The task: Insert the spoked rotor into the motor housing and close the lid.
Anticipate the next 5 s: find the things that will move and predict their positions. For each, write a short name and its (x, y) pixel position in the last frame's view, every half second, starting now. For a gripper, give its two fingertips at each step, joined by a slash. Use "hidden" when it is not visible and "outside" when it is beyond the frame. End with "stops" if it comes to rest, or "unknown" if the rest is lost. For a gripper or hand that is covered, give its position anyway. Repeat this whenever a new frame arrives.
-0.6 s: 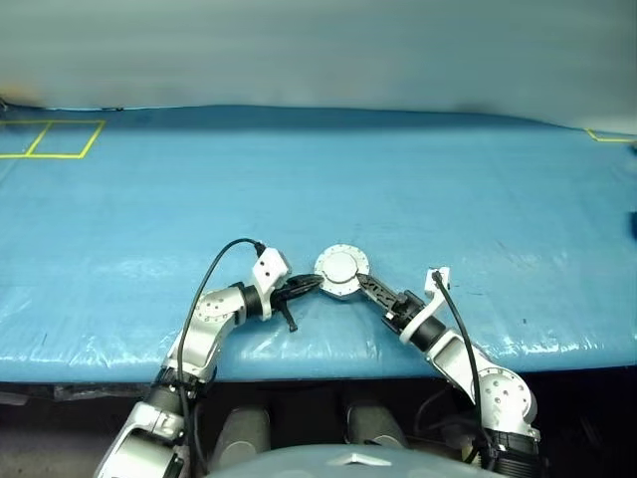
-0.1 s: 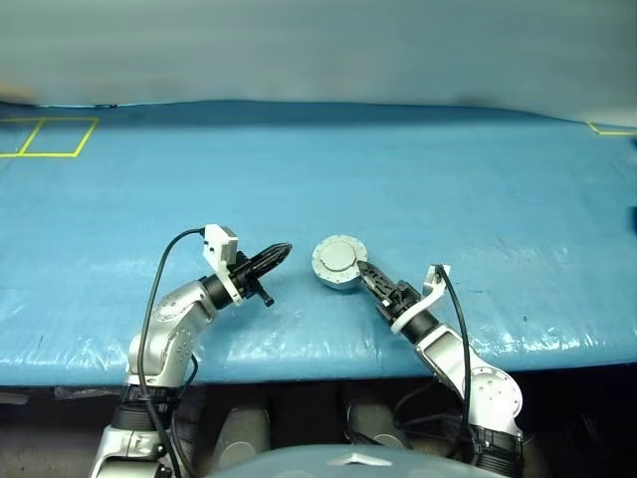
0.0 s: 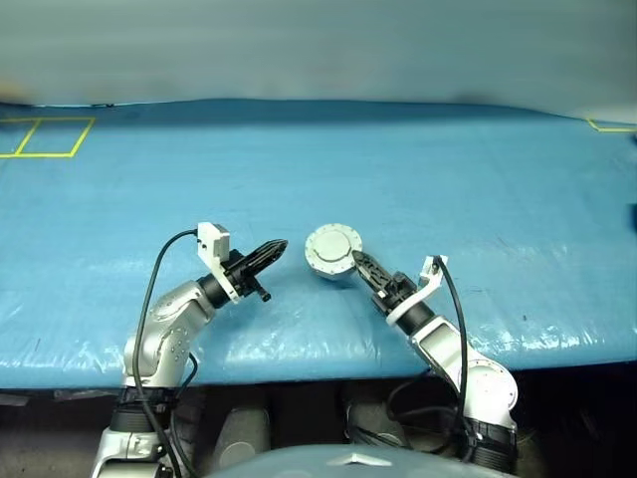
round silver motor housing: (333, 251) (321, 234) (309, 218) (300, 214) (298, 216) (300, 221) (302, 228) (297, 225) (262, 206) (219, 221) (212, 235)
left gripper: (286, 240)/(287, 244) (291, 230)/(289, 239) (296, 220)/(292, 235) (306, 207)/(300, 227) (303, 206)/(299, 226) (304, 212)/(300, 231) (307, 223)/(302, 240) (303, 221)/(298, 238) (268, 200)/(266, 218) (227, 214)/(226, 232) (190, 224)/(199, 228)
right gripper: (352, 251)/(353, 266) (342, 234)/(345, 250) (332, 217)/(337, 234) (325, 212)/(329, 230) (322, 213)/(326, 231) (322, 213)/(326, 231) (319, 213)/(324, 232) (316, 213)/(322, 232) (320, 209)/(326, 228) (379, 239)/(353, 240) (365, 243)/(340, 247)

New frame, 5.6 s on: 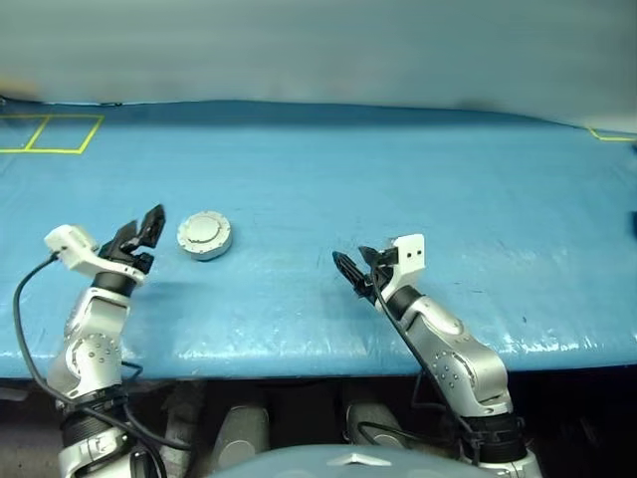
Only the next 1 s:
left gripper: (135, 220)/(161, 204) (260, 240)/(290, 261) (276, 249)/(307, 276)
right gripper: (358, 247)/(332, 252) (371, 260)/(344, 272) (380, 255)/(351, 268)

